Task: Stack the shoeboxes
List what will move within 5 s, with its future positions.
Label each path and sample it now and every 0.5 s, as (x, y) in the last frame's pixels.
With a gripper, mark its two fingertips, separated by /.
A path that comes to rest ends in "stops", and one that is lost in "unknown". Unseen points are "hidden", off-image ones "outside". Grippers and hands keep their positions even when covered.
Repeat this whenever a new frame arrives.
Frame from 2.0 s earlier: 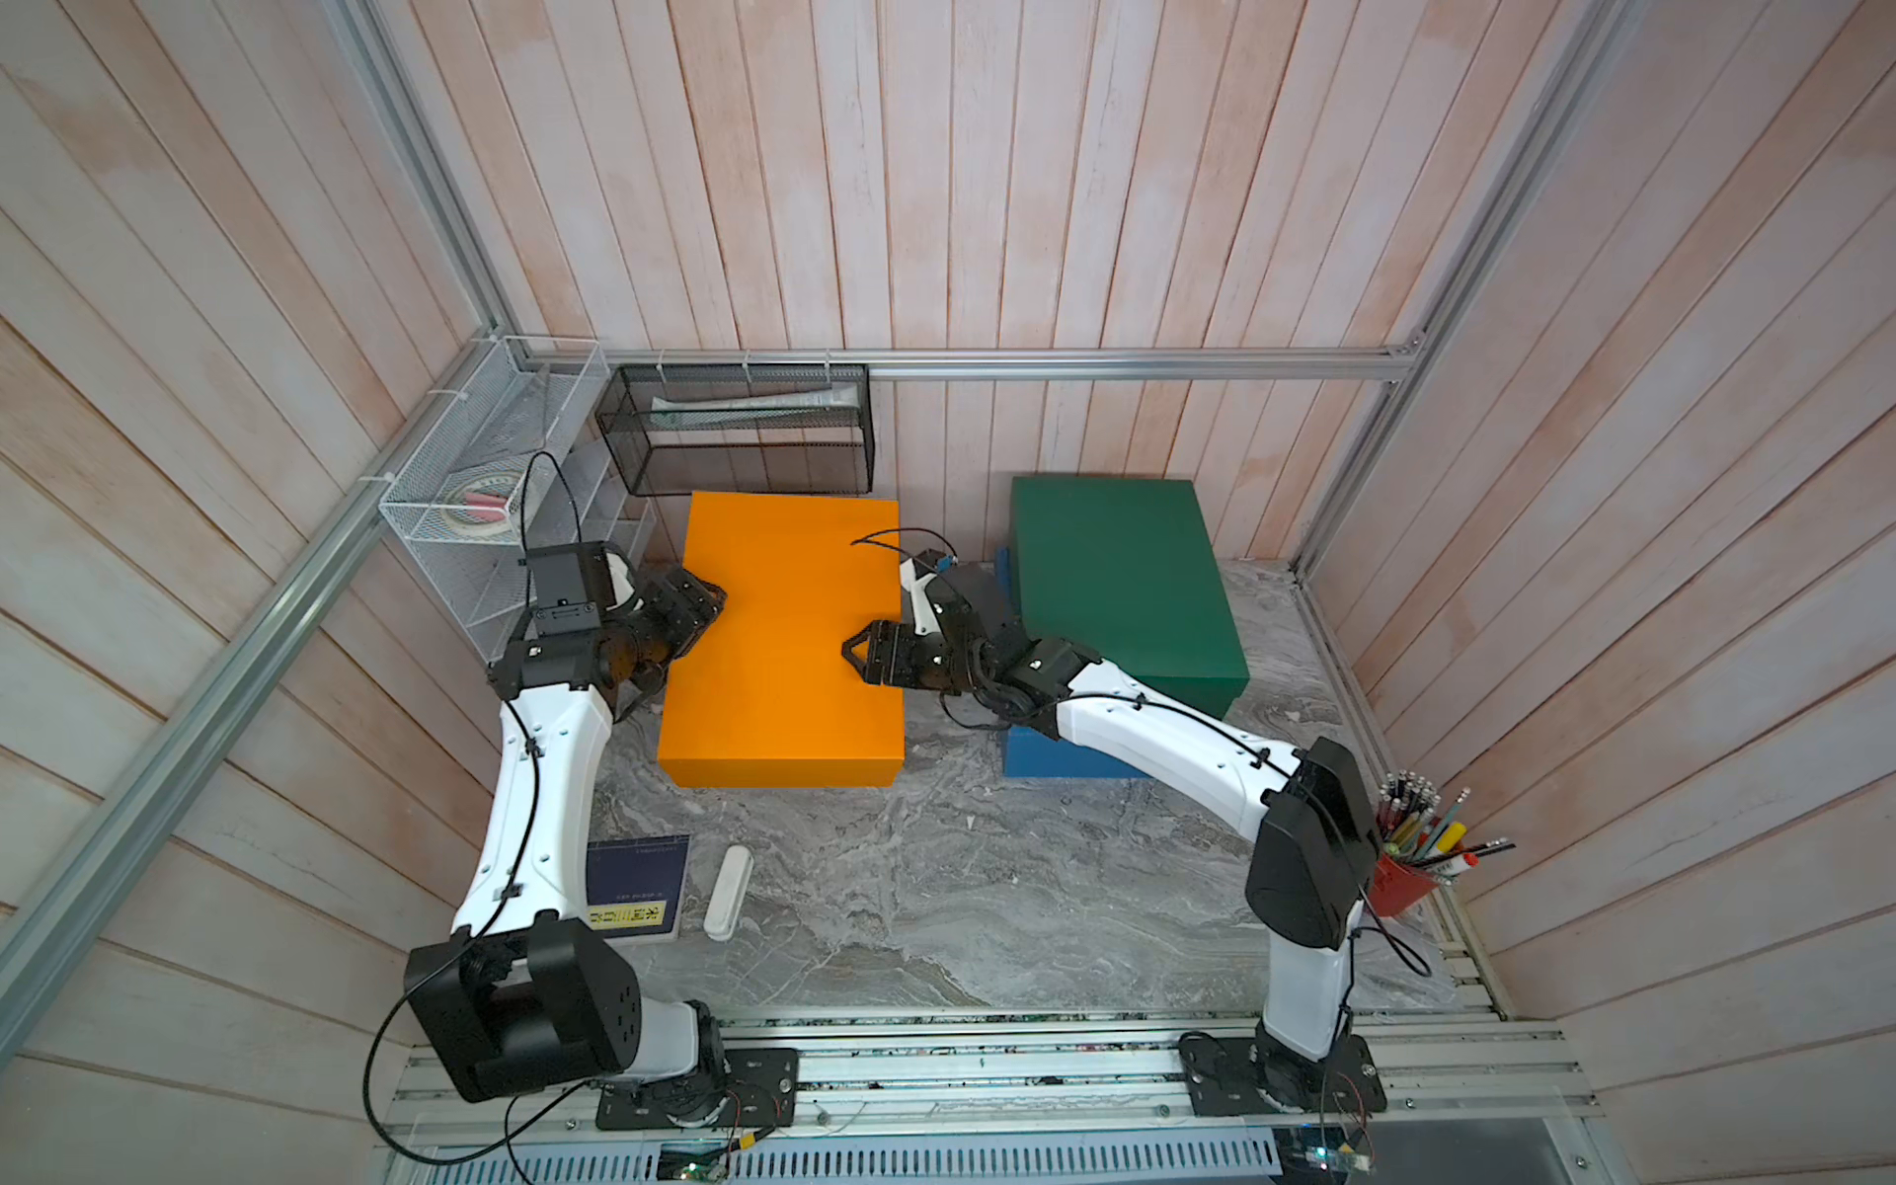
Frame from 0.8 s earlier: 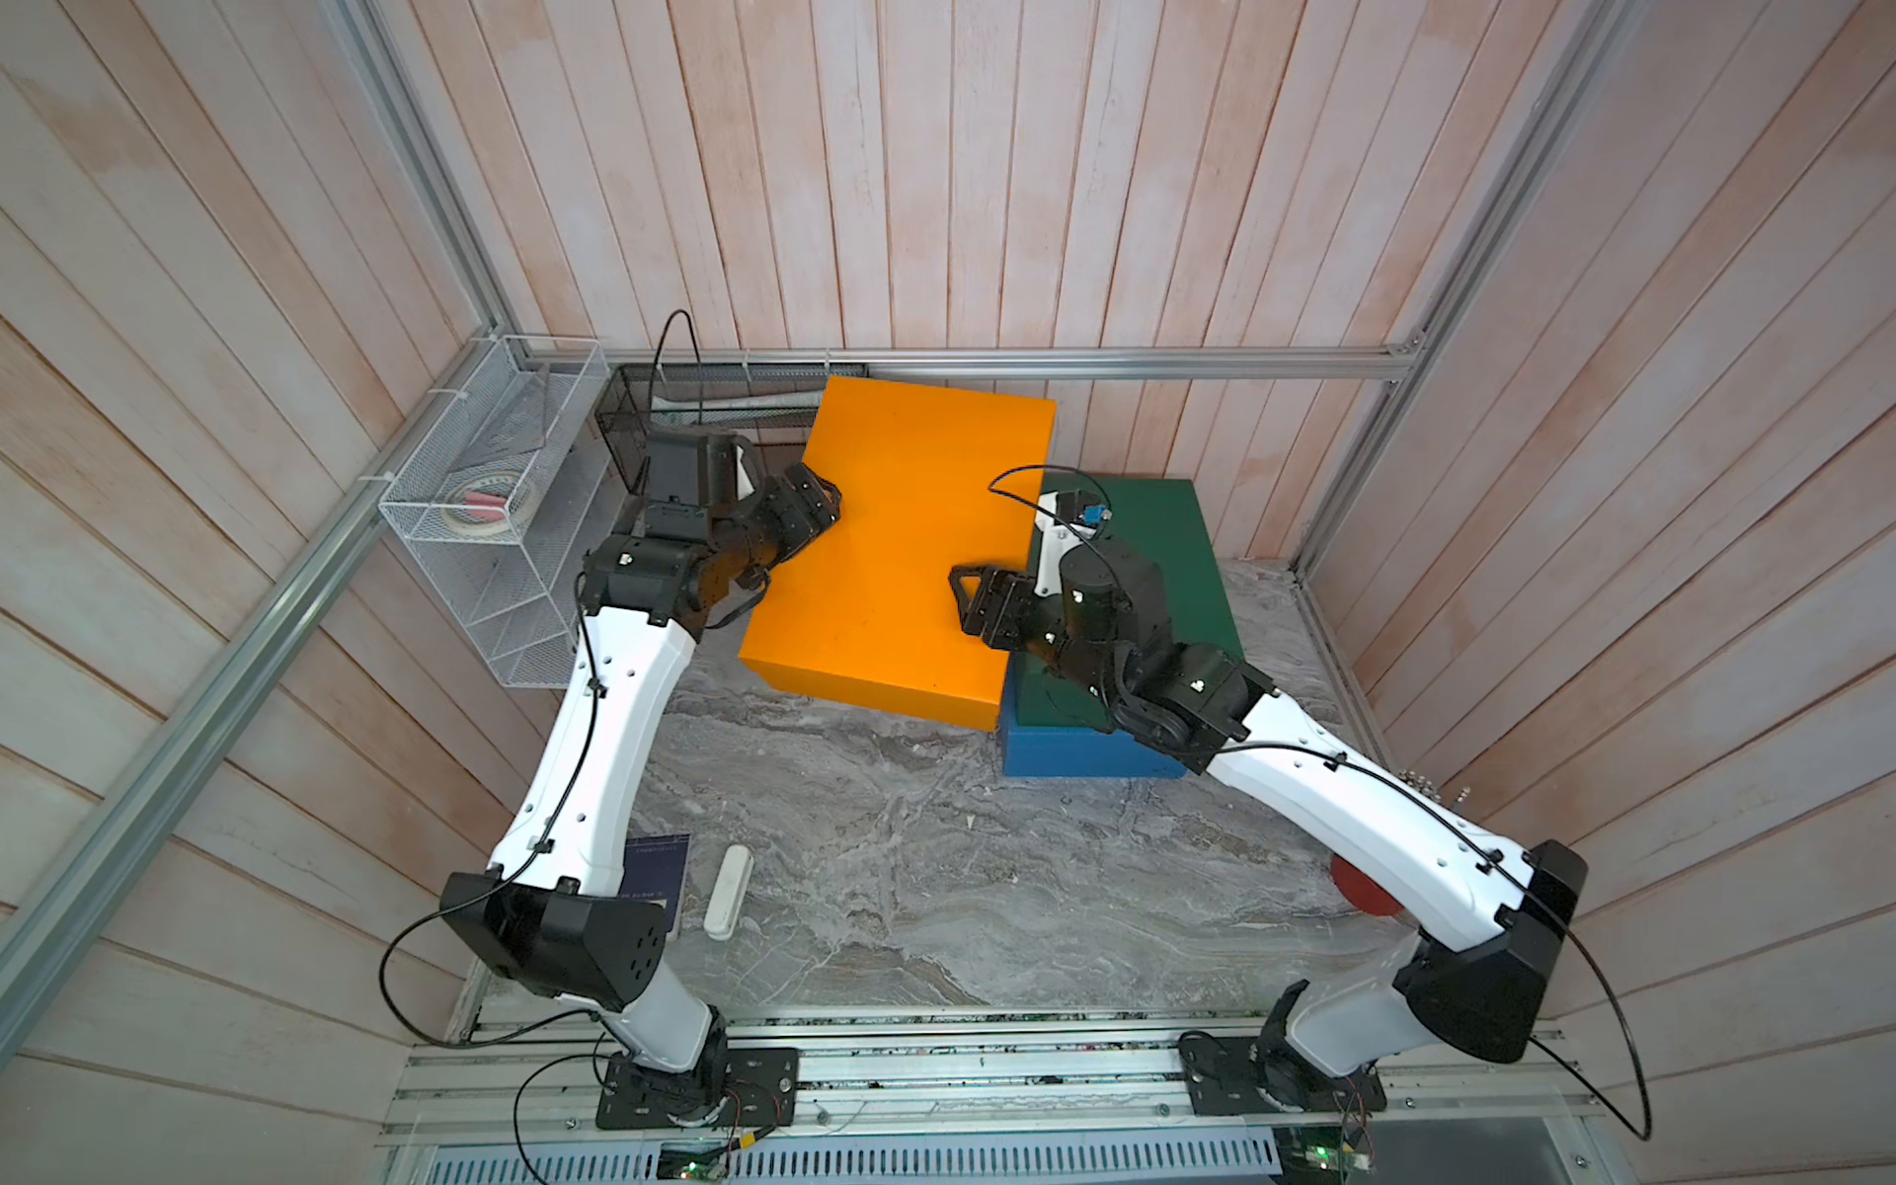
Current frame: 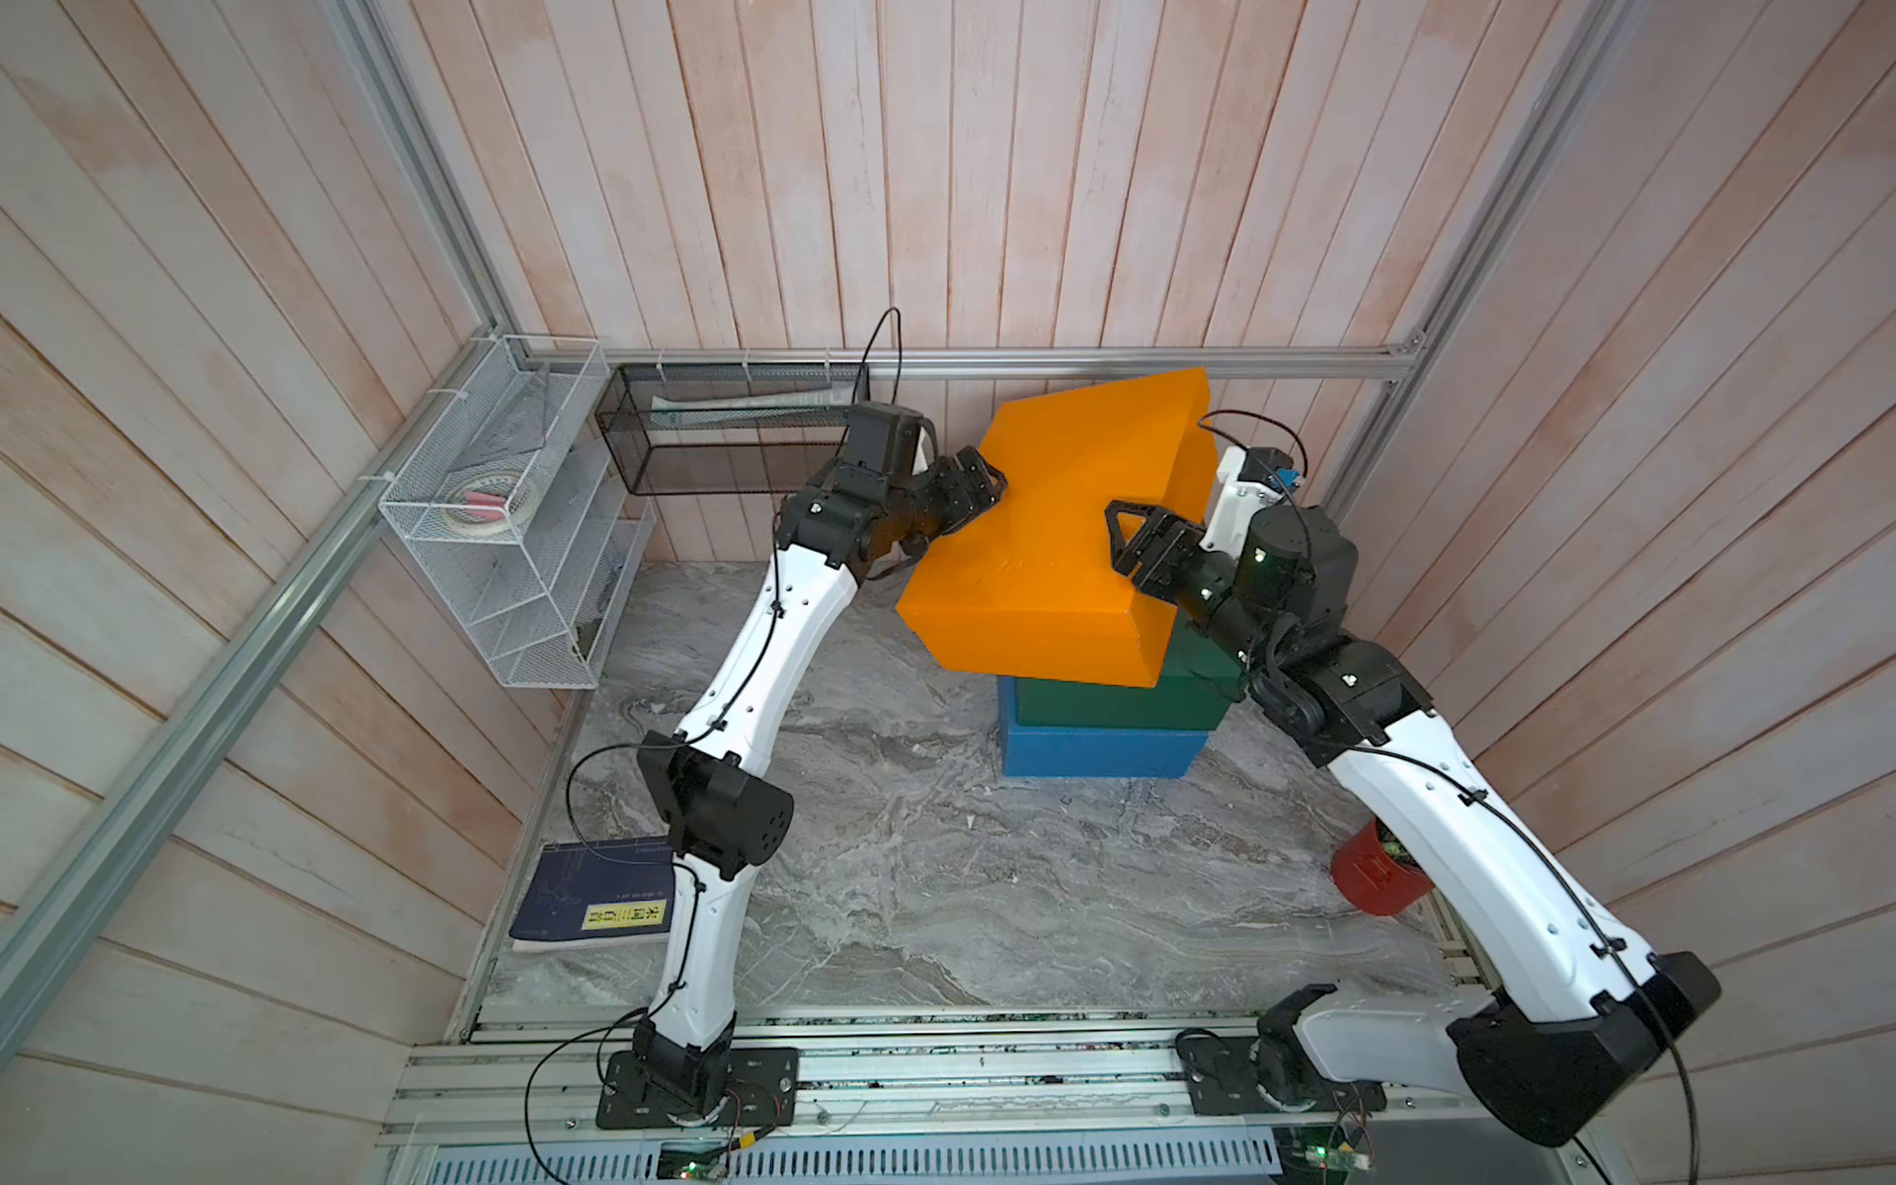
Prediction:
orange shoebox: (1066, 533) (1089, 541) (1102, 550) (1117, 556) stops
robot's left gripper: (955, 519)/(1007, 481) (986, 510)/(1036, 471) (1007, 494)/(1060, 453) (1019, 495)/(1074, 454) (1021, 494)/(1077, 452) (1021, 498)/(1076, 457) (989, 480)/(1039, 437) (947, 502)/(997, 459) (869, 506)/(914, 459) (869, 553)/(911, 509) (881, 585)/(920, 541)
robot's right gripper: (1107, 508)/(1154, 530) (1146, 519)/(1187, 543) (1167, 545)/(1205, 571) (1179, 546)/(1220, 576) (1192, 545)/(1240, 577) (1197, 545)/(1245, 579) (1218, 538)/(1264, 573) (1259, 541)/(1301, 570) (1319, 607)/(1320, 608) (1293, 639)/(1294, 640) (1268, 659)/(1270, 660)

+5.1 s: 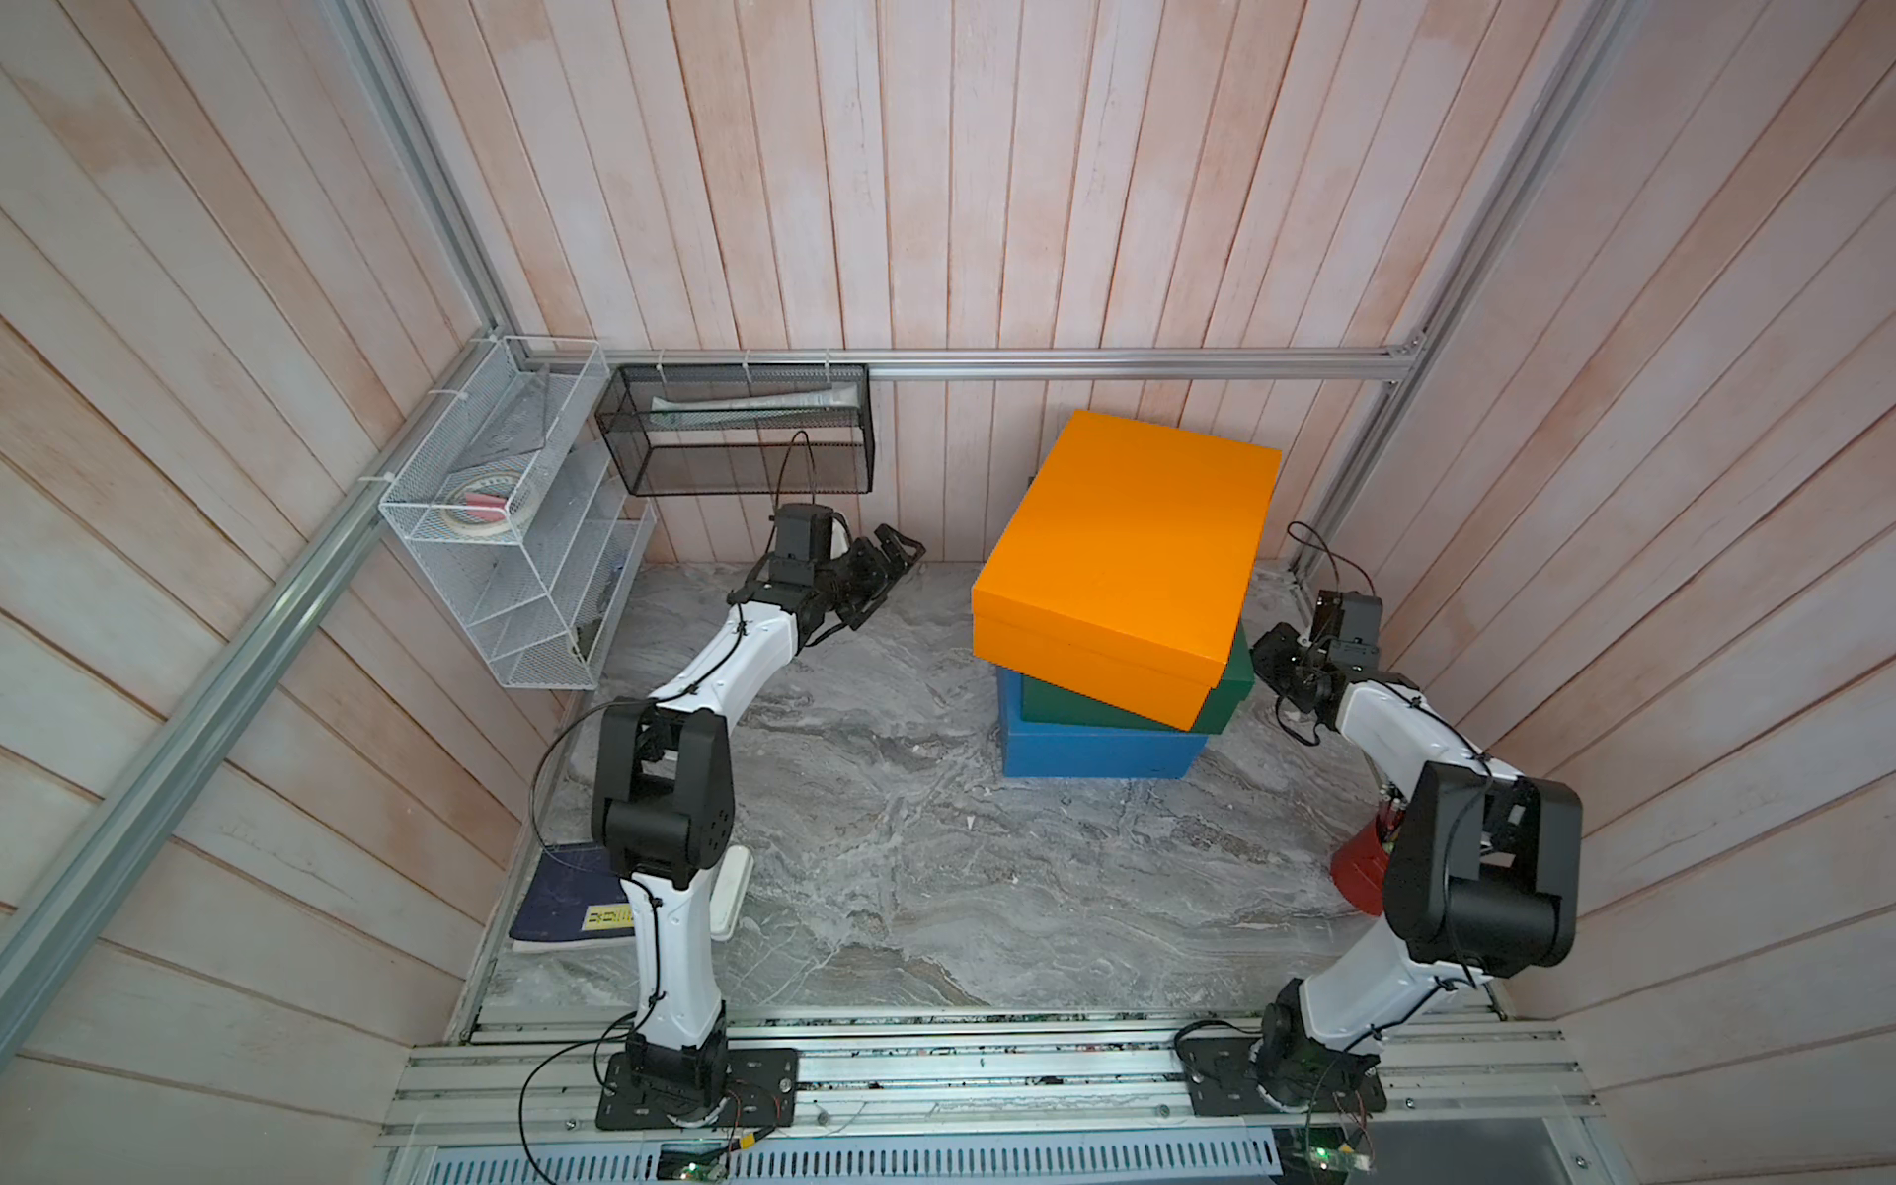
orange shoebox: (1126, 563) (1114, 563) (1099, 560) (1099, 560) (1095, 559) (1074, 555) stops
green shoebox: (1117, 598) (1111, 598) (1102, 598) (1102, 598) (1098, 599) (1079, 601) stops
robot's left gripper: (885, 591)/(922, 548) (929, 617)/(964, 575) (946, 624)/(980, 584) (945, 659)/(980, 621) (957, 647)/(983, 608) (960, 656)/(983, 616) (942, 677)/(967, 637) (940, 663)/(969, 624) (875, 659)/(900, 616) (865, 607)/(892, 566) (900, 616)/(930, 577)
robot's right gripper: (1263, 655)/(1264, 656) (1219, 654)/(1219, 655) (1212, 652)/(1213, 653) (1238, 649)/(1239, 650) (1199, 662)/(1199, 663) (1159, 662)/(1160, 663) (1148, 664)/(1149, 664) (1196, 658)/(1196, 658) (1217, 603)/(1218, 604) (1239, 585)/(1241, 586) (1223, 572)/(1224, 573)

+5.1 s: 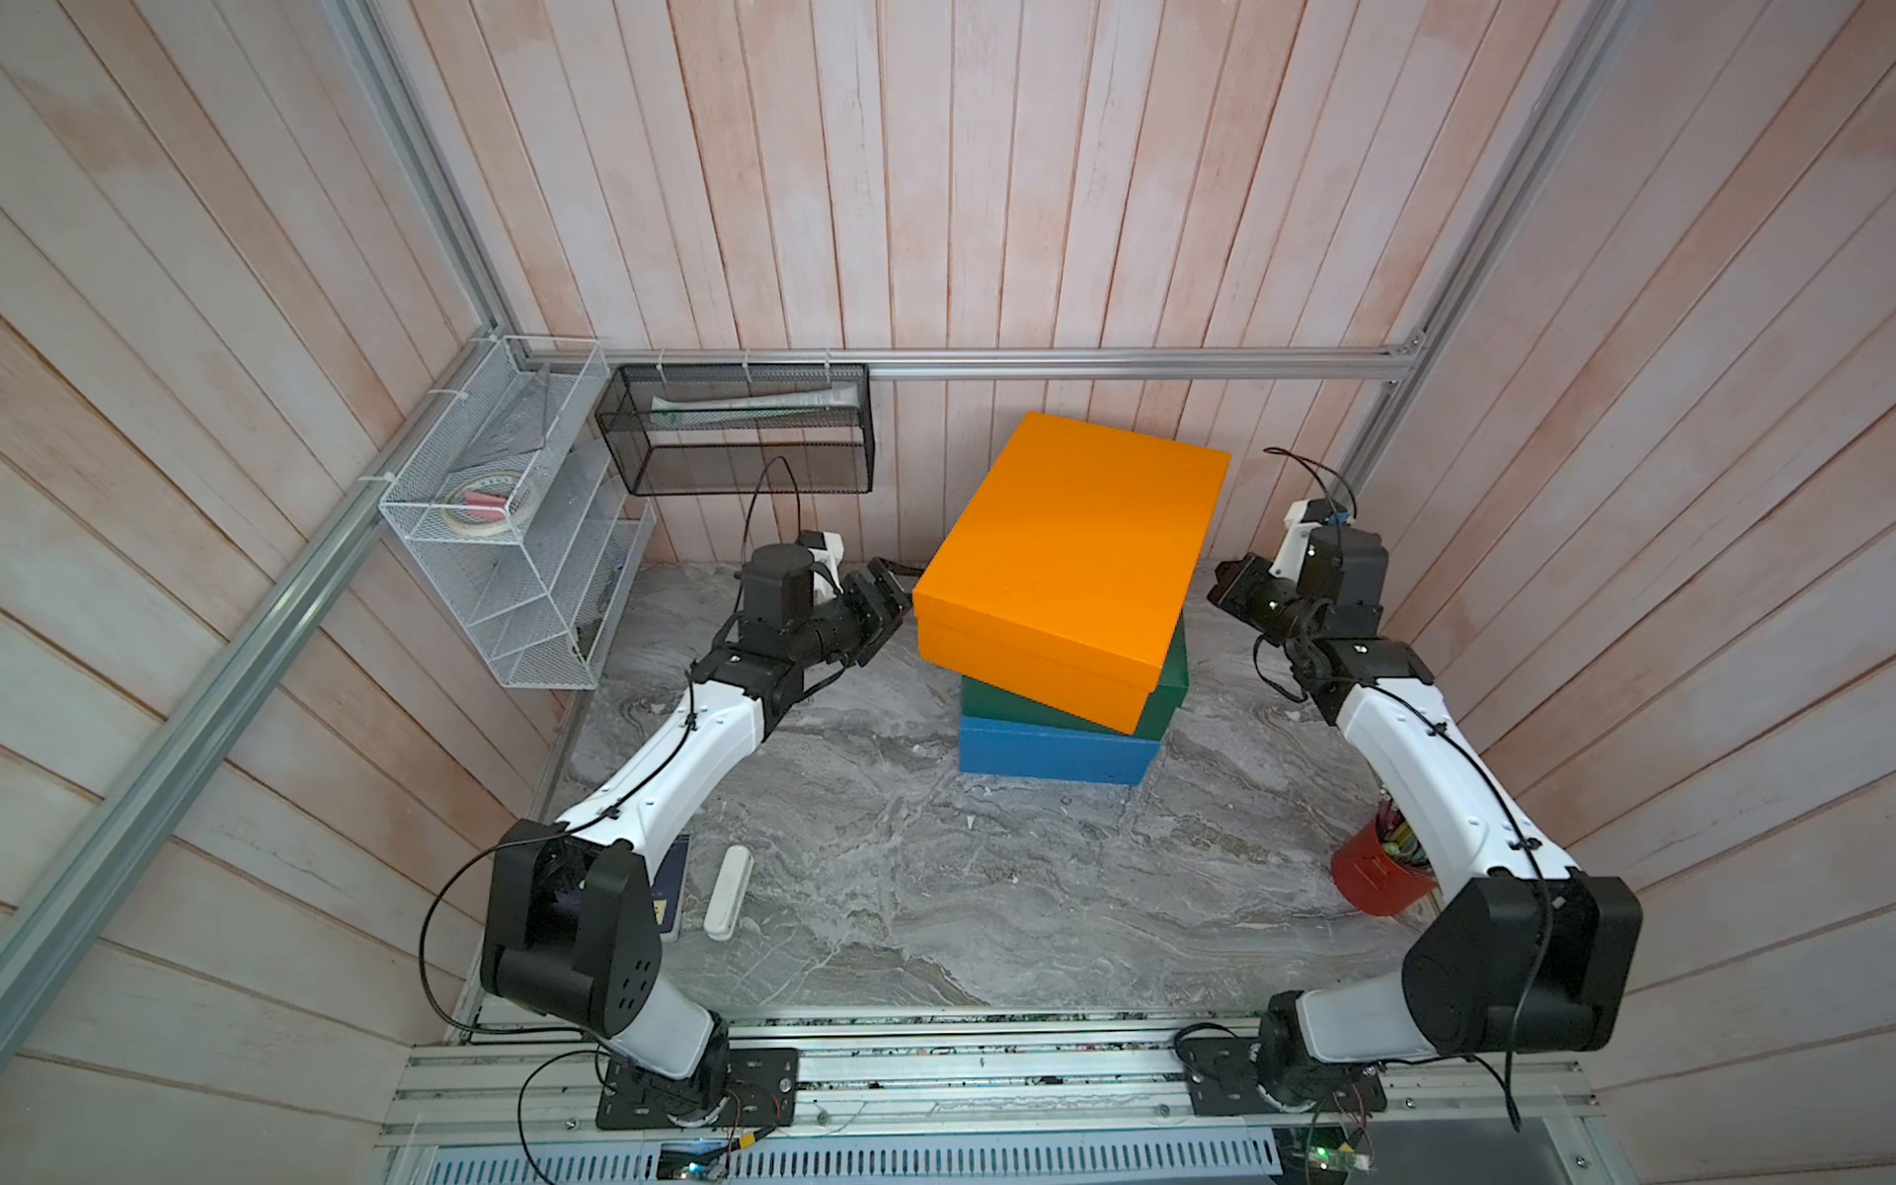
orange shoebox: (1072, 566) (1084, 569) (1086, 560) (1090, 552) stops
robot's left gripper: (900, 616)/(930, 577) (929, 604)/(960, 566) (944, 589)/(976, 550) (953, 577)/(984, 537) (957, 579)/(989, 539) (957, 575)/(989, 535) (950, 577)/(985, 534) (941, 581)/(978, 536) (899, 570)/(936, 524) (863, 567)/(905, 523) (854, 598)/(898, 554)
robot's right gripper: (1222, 567)/(1223, 568) (1212, 549)/(1213, 550) (1207, 532)/(1209, 532) (1212, 520)/(1213, 520) (1213, 512)/(1215, 512) (1209, 514)/(1210, 514) (1206, 514)/(1208, 514) (1205, 514)/(1206, 515) (1225, 518)/(1226, 519) (1255, 540)/(1256, 541) (1260, 572)/(1262, 573)

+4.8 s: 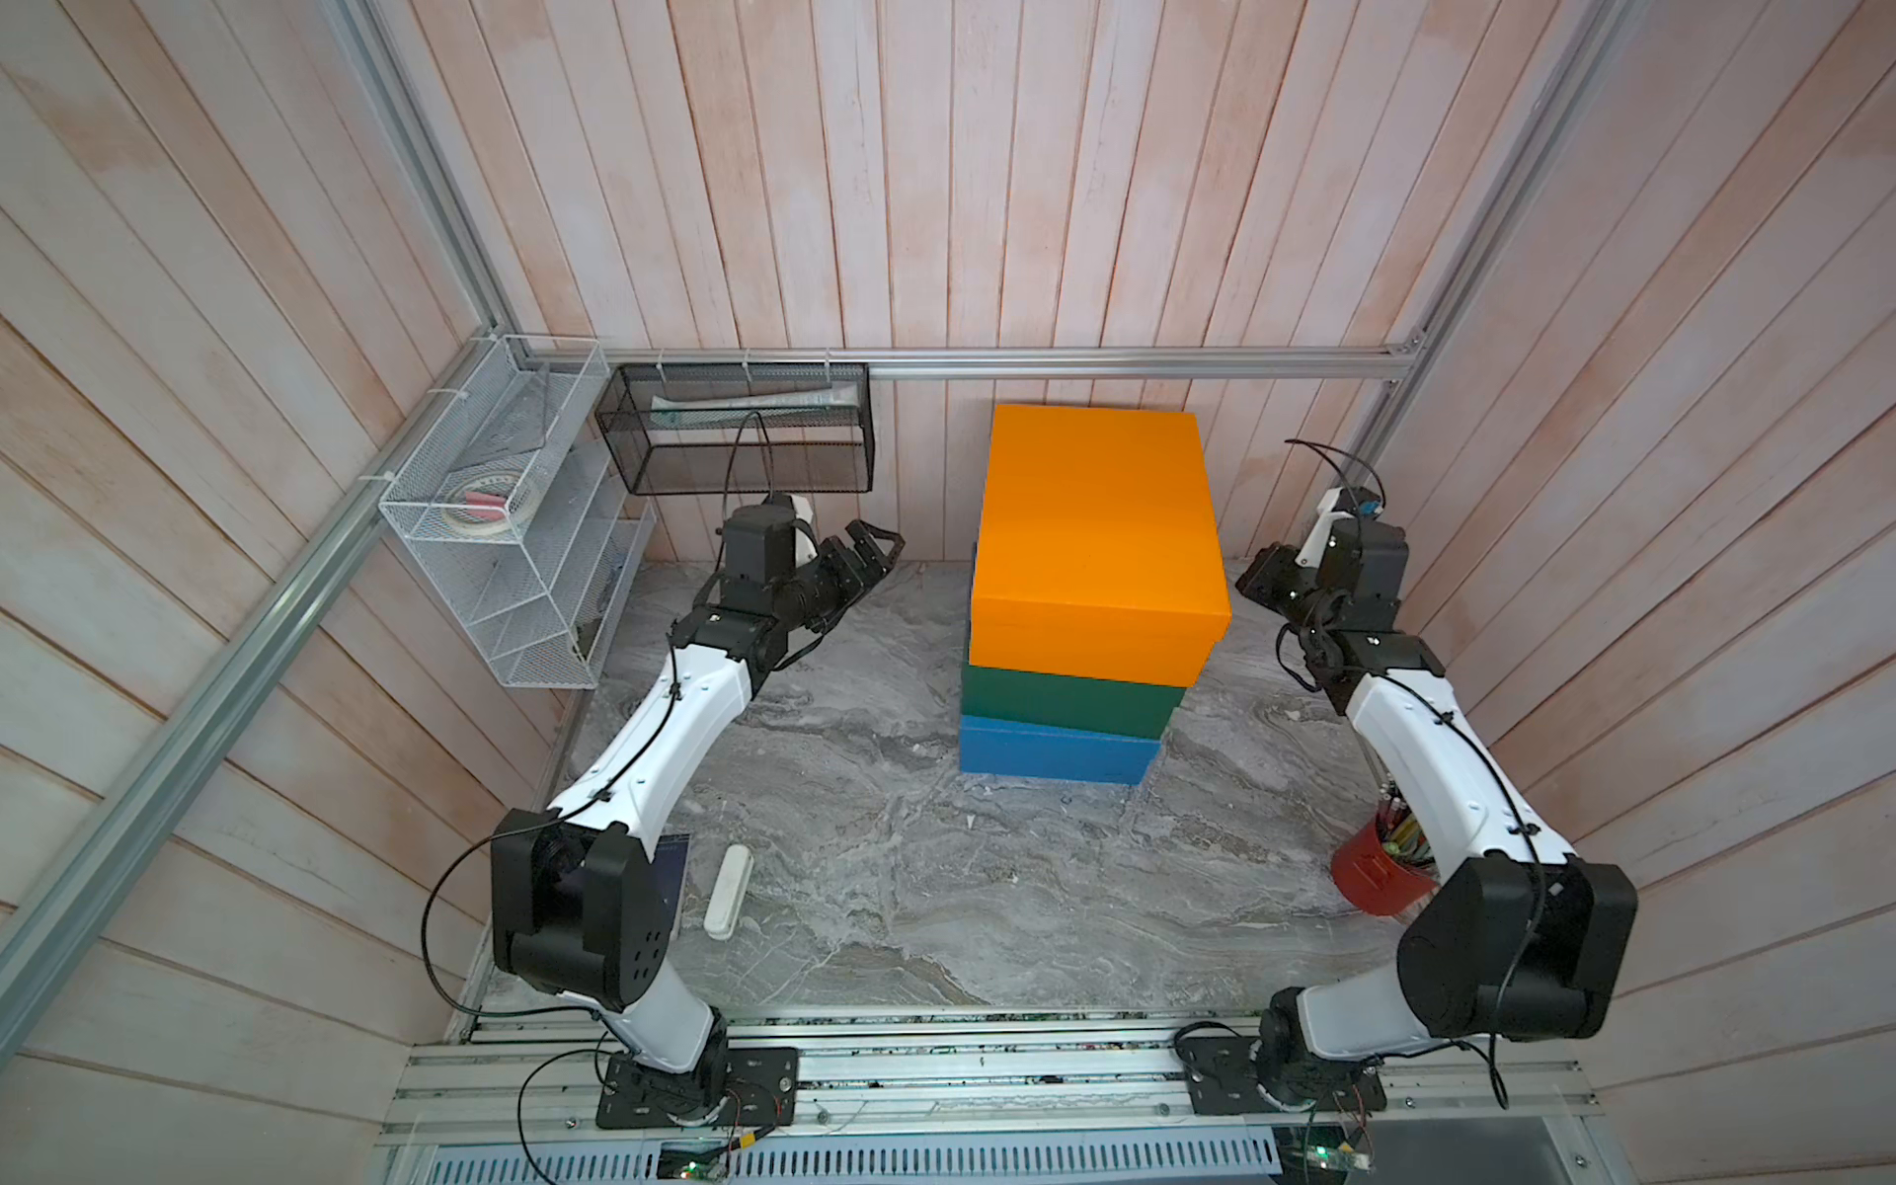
robot's left gripper: (857, 585)/(900, 541) (852, 641)/(896, 598) (851, 643)/(895, 600) (850, 654)/(892, 611) (812, 663)/(863, 627) (752, 644)/(816, 621) (723, 671)/(795, 652) (694, 702)/(773, 691) (699, 718)/(774, 713) (683, 717)/(756, 709) (685, 718)/(758, 710)
robot's right gripper: (1262, 554)/(1264, 555) (1224, 626)/(1225, 627) (1213, 666)/(1214, 667) (1195, 693)/(1197, 694) (1179, 693)/(1234, 725) (1210, 692)/(1276, 723) (1213, 697)/(1287, 713) (1199, 722)/(1278, 726) (1206, 741)/(1284, 751) (1227, 715)/(1303, 731) (1224, 712)/(1296, 722)

